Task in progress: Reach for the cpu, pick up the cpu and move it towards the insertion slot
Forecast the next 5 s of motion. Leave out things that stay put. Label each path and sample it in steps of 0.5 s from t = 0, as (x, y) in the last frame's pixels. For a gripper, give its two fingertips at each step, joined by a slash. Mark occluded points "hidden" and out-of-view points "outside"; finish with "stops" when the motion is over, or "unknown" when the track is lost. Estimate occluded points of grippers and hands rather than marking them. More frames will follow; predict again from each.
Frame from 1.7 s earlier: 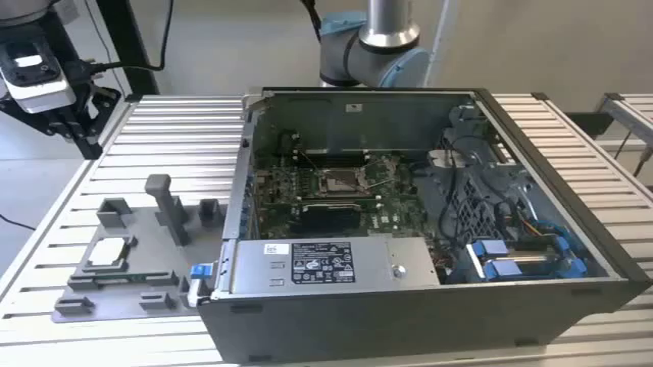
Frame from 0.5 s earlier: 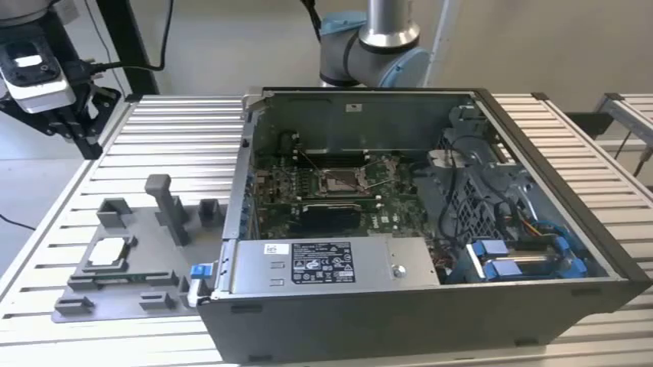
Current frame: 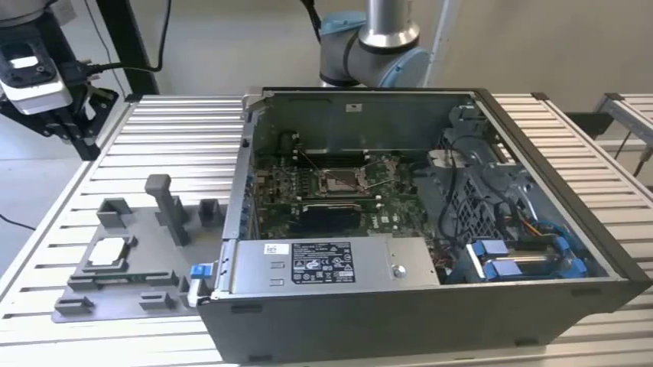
gripper: (89, 153)/(89, 153) (83, 158)/(83, 158) (78, 167)/(78, 167) (70, 174)/(70, 174) (66, 177)/(66, 177) (65, 181)/(65, 181) (65, 181)/(65, 181) (97, 173)/(22, 175) stops

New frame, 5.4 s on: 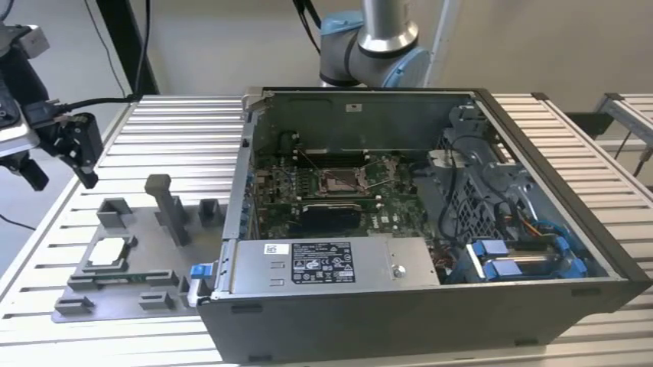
gripper: (98, 176)/(24, 177) (100, 180)/(27, 182) (102, 183)/(30, 185) (103, 185)/(32, 187) (105, 188)/(34, 190) (107, 190)/(36, 193) (109, 193)/(39, 195) (111, 196)/(42, 198) (112, 199)/(44, 201) (114, 201)/(46, 204) (116, 205)/(49, 207)

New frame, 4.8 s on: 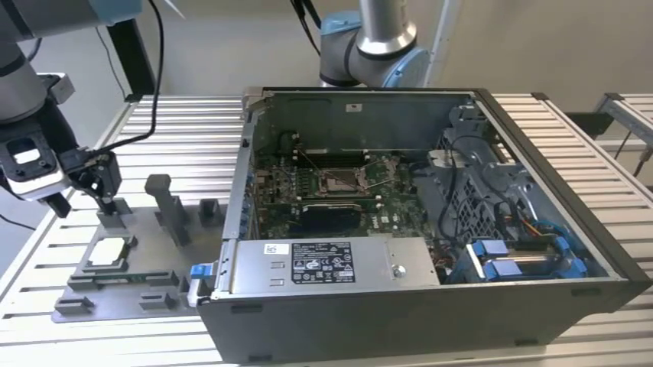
gripper: (115, 203)/(48, 206) (117, 207)/(51, 210) (119, 211)/(54, 214) (120, 213)/(56, 216) (121, 215)/(57, 218) (121, 216)/(58, 219) (122, 218)/(59, 220) (123, 219)/(60, 222) (124, 221)/(61, 224) (125, 223)/(62, 226) (126, 226)/(65, 229)

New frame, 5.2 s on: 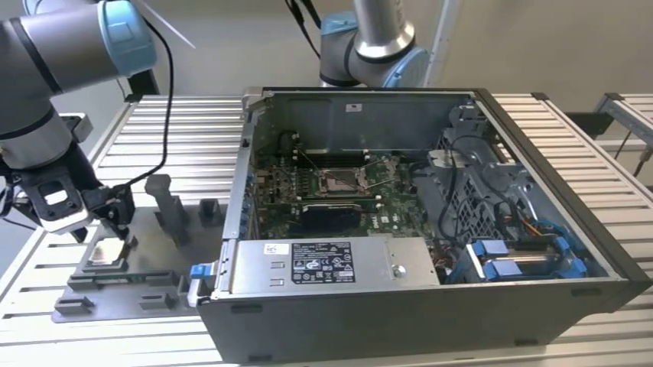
gripper: (127, 228)/(66, 231) (128, 233)/(67, 236) (129, 238)/(68, 241) (130, 241)/(71, 244) stops

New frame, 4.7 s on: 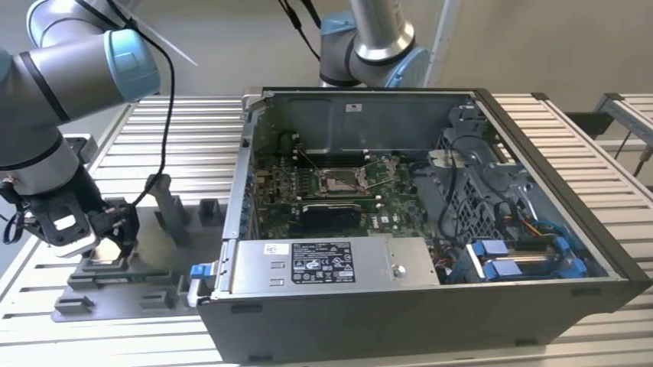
gripper: (131, 244)/(71, 247) (131, 244)/(71, 247) (105, 250)/(105, 250) stops

